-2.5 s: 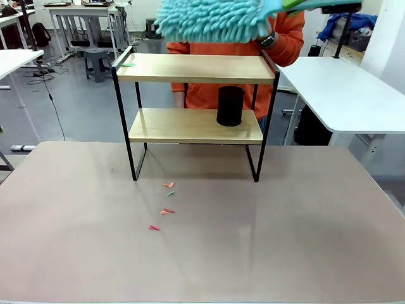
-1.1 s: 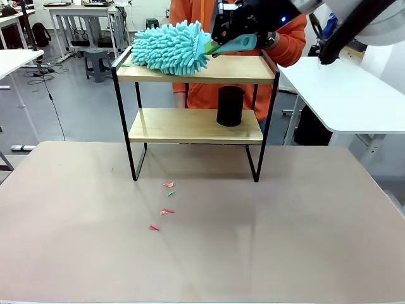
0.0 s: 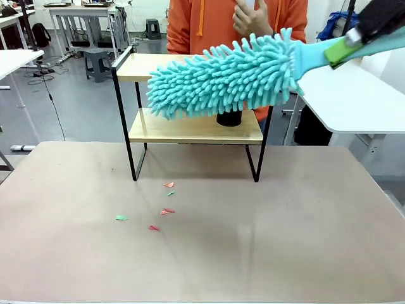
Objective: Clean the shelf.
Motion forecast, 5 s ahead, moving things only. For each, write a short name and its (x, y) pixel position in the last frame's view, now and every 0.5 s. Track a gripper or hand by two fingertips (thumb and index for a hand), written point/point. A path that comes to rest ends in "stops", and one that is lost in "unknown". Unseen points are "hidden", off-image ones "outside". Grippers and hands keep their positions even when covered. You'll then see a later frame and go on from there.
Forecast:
turquoise microfiber duster: (259, 72) (292, 55) (365, 61) (370, 125) (367, 131) (370, 124) (381, 88) (370, 111) (354, 149) (323, 152) (291, 155)
white digital clock: (249, 3) (250, 2) (252, 3) (249, 2) (235, 12) (212, 35) (204, 46) stops
hand on the right: (260, 0)/(236, 0) (261, 0)/(238, 0) (261, 0)/(238, 0) (260, 0)/(237, 0) (247, 6)/(226, 8) (224, 17)/(210, 21) (217, 14)/(214, 8) (235, 59)/(235, 58) (258, 116)/(260, 123) outside outside
robot's left gripper: outside/(4, 129) outside/(4, 129) outside/(4, 130) outside/(4, 130) outside/(4, 129) outside/(4, 129) outside (24, 17)/(75, 66) (51, 45)/(95, 90) (139, 90)/(164, 125) (168, 128)/(192, 161)
robot's right gripper: (334, 58)/(333, 54) (361, 44)/(361, 38) outside outside/(404, 135) outside outside outside outside outside outside outside

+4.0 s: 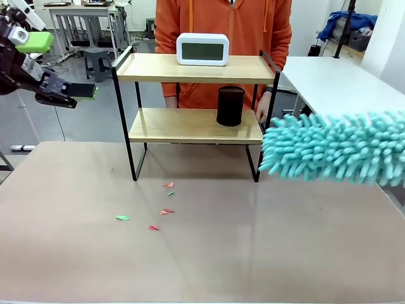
turquoise microfiber duster: (354, 149) (323, 152) (291, 155) (266, 158) (265, 158) (265, 158) (265, 163) (257, 155) (238, 128) (218, 101) (128, 54)
hand on the right: (258, 116)/(260, 123) outside outside outside outside outside outside outside outside (258, 127)/(260, 135) (259, 127)/(260, 135)
robot's left gripper: (51, 45)/(95, 90) (139, 90)/(164, 125) (168, 128)/(192, 161) (162, 167)/(196, 198) (184, 193)/(188, 196) (188, 194)/(191, 196) (187, 198)/(192, 202) (180, 209)/(186, 213) (173, 207)/(179, 211) (159, 158)/(164, 163) (92, 53)/(101, 60)
robot's right gripper: outside outside outside (397, 127)/(403, 121) (392, 131)/(397, 126) (391, 133)/(396, 127) (387, 140)/(401, 125) (391, 130)/outside (366, 125)/(385, 72) (357, 195)/(361, 156) (362, 182)/(370, 142)

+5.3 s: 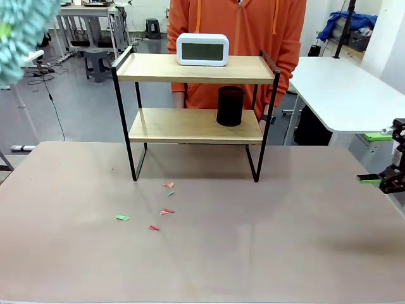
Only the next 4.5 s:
turquoise microfiber duster: (22, 32) (43, 98) (50, 127) (50, 129) (49, 127) (59, 116) (126, 73) (193, 34) (198, 36) (203, 36)
hand on the left: outside outside (82, 88)/(75, 110) (89, 105)/(81, 108) (92, 108)/(83, 106) (97, 101)/(88, 99) (145, 95)/(142, 91) (196, 90)/(197, 88) (202, 86)/(204, 93) (208, 88)/(205, 95)
robot's left gripper: (13, 28)/(22, 35) (42, 106)/(44, 113) (56, 134)/(57, 141) (54, 131)/(54, 137) (49, 118)/(51, 149) (48, 107)/(53, 140) (67, 105)/(80, 146) (93, 119)/(98, 154) stops
robot's right gripper: (362, 182)/(369, 142) (361, 182)/(369, 142) (361, 182)/(369, 142) (361, 182)/(369, 142) (361, 182)/(369, 142) (361, 182)/(369, 142) (362, 182)/(370, 142) (325, 165)/(341, 119) (340, 169)/(355, 124) (340, 169)/(355, 124)

